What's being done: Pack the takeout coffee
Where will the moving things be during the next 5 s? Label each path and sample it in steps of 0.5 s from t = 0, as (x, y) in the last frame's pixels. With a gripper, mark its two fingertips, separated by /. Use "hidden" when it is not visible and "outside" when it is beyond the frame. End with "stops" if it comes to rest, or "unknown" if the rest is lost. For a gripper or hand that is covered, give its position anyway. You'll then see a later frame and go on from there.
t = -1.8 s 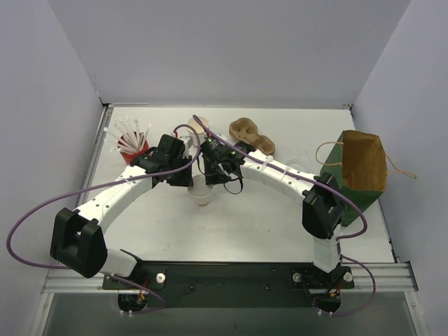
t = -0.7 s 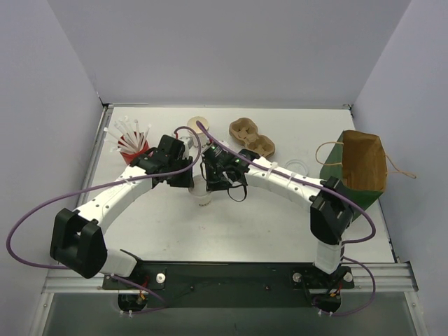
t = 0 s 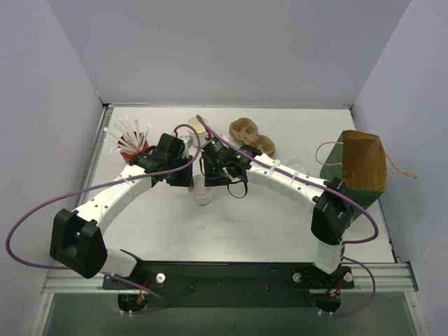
white lidded coffee cup: (201, 190) (201, 190) (201, 190) (201, 190) (201, 190) (200, 190) (195, 190) (180, 187) (175, 186) stops
robot's left gripper: (188, 184)/(193, 184) (188, 175)/(196, 176) (189, 173)/(197, 174) (203, 180)/(213, 182) (229, 193)/(237, 196) (223, 195)/(232, 198) (216, 197)/(224, 200) (199, 193)/(208, 195) (195, 193)/(204, 195) (206, 189)/(216, 192) (208, 184)/(217, 187)
robot's right gripper: (206, 185)/(211, 184) (221, 165)/(227, 165) (257, 147)/(265, 148) (258, 148)/(266, 149) (263, 147)/(270, 149) (269, 147)/(277, 149) (268, 149)/(276, 151) (262, 150)/(270, 152) (260, 150)/(267, 151) (266, 153)/(273, 155) (266, 152)/(272, 154)

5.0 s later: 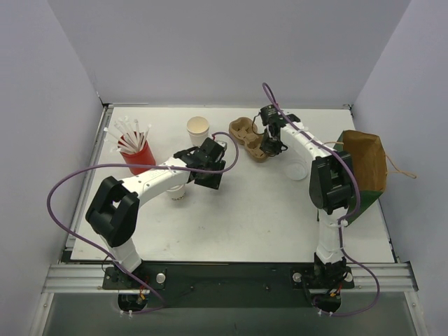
brown pulp cup carrier: (250, 137) (250, 142) (251, 148) (251, 150) (252, 152) (252, 152) (252, 152) (251, 151) (252, 147) (246, 157) (231, 196)
brown pulp cup carrier: (250, 140) (250, 145) (251, 150) stops
robot's left gripper: (207, 184)/(217, 187) (207, 185)/(217, 188) (212, 172)/(222, 175) (218, 154)/(228, 155) (226, 145)/(235, 146) (226, 144)/(234, 145) (227, 143)/(229, 144) (227, 143)/(227, 143) (227, 138)/(227, 138) (223, 140)/(224, 140) (206, 186)/(206, 186)
robot's right gripper: (266, 152)/(272, 154) (268, 151)/(270, 152) (276, 158)/(278, 158) (278, 155)/(280, 155) (278, 155)/(280, 155) (278, 156)/(280, 156) (277, 156)/(279, 156) (277, 155)/(279, 155) (278, 150)/(280, 150) (277, 152)/(279, 152) (260, 205)/(270, 206)

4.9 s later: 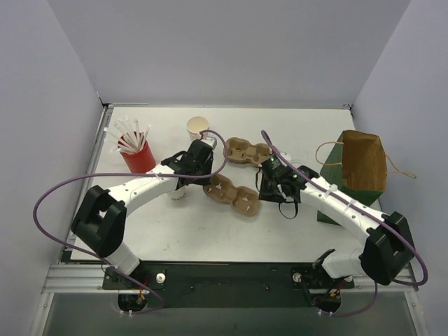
brown pulp cup carrier: (232, 195) (230, 204) (230, 207) (230, 207) (230, 207) (230, 207) (228, 207) (226, 204) (228, 201) stops
green paper bag: (351, 178) (351, 178) (351, 178) (351, 178) (351, 178) (351, 178) (351, 178) (351, 178) (351, 178) (347, 179) (329, 167)
robot's left gripper: (208, 179)/(208, 179) (202, 178)/(217, 182) (215, 191)/(232, 200) (216, 198)/(233, 208) (221, 201)/(235, 210) (222, 203)/(235, 211) (224, 202)/(235, 209) (222, 200)/(230, 205) (225, 195)/(232, 200) stops
robot's right gripper: (262, 197)/(268, 198) (258, 196)/(272, 197) (271, 166)/(290, 169) (279, 166)/(299, 169) (288, 164)/(310, 169) (306, 159)/(328, 167) (322, 158)/(344, 168) (352, 155)/(372, 170) (380, 152)/(397, 167) (371, 162)/(382, 173) (359, 160)/(361, 162)

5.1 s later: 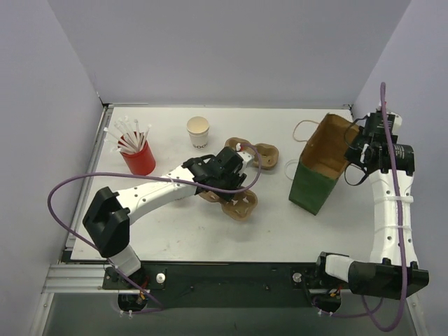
brown pulp cup carrier: (228, 197) (229, 191) (226, 191) (225, 191) (224, 190) (221, 186) (221, 179) (223, 174) (234, 180) (246, 190) (248, 195)
green paper bag: (323, 163) (307, 171) (291, 190) (288, 189) (288, 189) (288, 188) (287, 185) (283, 184) (276, 185) (264, 187) (258, 190)
robot's left gripper: (225, 191)/(233, 197) (225, 182)/(233, 188) (222, 183)/(230, 189) (221, 183)/(230, 189) (220, 181)/(229, 187) (216, 178)/(225, 184) (214, 163)/(223, 169) (210, 155)/(220, 161) (229, 161)/(237, 170) (244, 170)/(250, 181) (248, 175)/(252, 185)
robot's right gripper: (350, 157)/(352, 158) (330, 156)/(332, 156) (303, 173)/(306, 173) (300, 165)/(313, 166) (306, 164)/(316, 165) (308, 168)/(312, 169) (306, 157)/(309, 157) (299, 162)/(301, 161) (278, 165)/(280, 164) (272, 165)/(274, 164) (264, 170)/(266, 169)

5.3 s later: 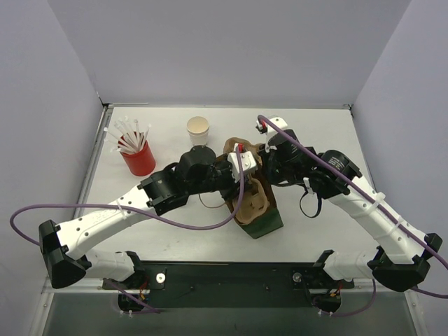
green paper bag: (254, 193) (266, 197) (259, 193) (251, 189) (243, 190) (245, 195) (246, 196) stops
robot's right gripper: (262, 171)/(264, 170) (262, 171)/(264, 170) (252, 163)/(254, 163) (253, 159)/(254, 160) (256, 154)/(257, 156) (263, 162)/(267, 164) (269, 163)/(271, 163) (271, 164)/(273, 164) (272, 164)/(274, 165) (272, 164)/(274, 164) (276, 165)/(278, 165)

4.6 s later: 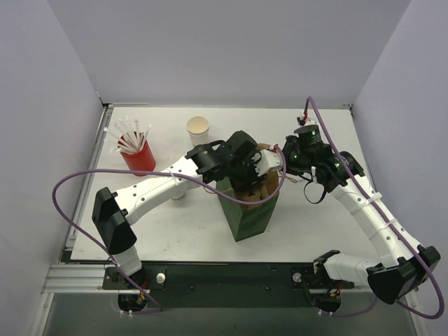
brown pulp cup carrier: (248, 191) (248, 191) (246, 191) (246, 191) (244, 192) (240, 193) stops
green paper bag: (248, 197) (249, 196) (248, 195) (247, 195) (246, 194) (243, 193) (241, 191) (240, 189) (244, 189) stops
robot's left gripper: (249, 180)/(251, 188) (249, 179)/(252, 189) (245, 174)/(251, 193) (241, 172)/(248, 192) (237, 171)/(245, 191) (239, 159)/(250, 177) (231, 148)/(244, 160) (206, 148)/(223, 156) (208, 163)/(223, 170) (213, 166)/(227, 173) (219, 169)/(230, 174)
robot's right gripper: (273, 164)/(275, 164) (276, 164)/(278, 165) (275, 164)/(277, 164) (271, 161)/(273, 162) (269, 160)/(271, 160) (260, 163)/(262, 163) (256, 164)/(258, 164) (256, 164)/(258, 165) (256, 164)/(263, 165) (259, 169)/(267, 168) (261, 170)/(269, 169)

